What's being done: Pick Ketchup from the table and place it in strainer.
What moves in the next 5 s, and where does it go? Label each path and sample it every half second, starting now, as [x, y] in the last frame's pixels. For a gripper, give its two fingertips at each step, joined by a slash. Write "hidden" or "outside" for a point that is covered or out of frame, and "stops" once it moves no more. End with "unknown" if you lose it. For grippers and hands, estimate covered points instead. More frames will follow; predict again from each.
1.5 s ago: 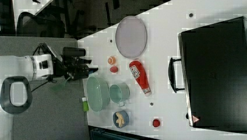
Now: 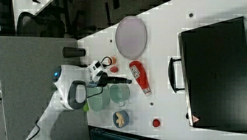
red ketchup bottle: [140, 77] [140, 76] [140, 74] [140, 72] [123, 73] [100, 72] [91, 87] [86, 92] [96, 99] [98, 101] [98, 101]
black two-finger gripper: [132, 82]/[127, 80] [135, 74]/[130, 73] [140, 76]/[135, 75] [146, 78]/[141, 77] [127, 78]/[122, 76] [103, 77]/[98, 76] [93, 92]/[88, 91] [86, 98]/[82, 97] [94, 99]/[86, 97] [94, 96]/[85, 93] [93, 97]/[85, 89]

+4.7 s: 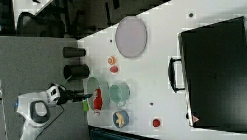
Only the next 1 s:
black two-finger gripper: [92, 95]/[84, 91] [93, 98]/[86, 88] [94, 102]/[88, 85]

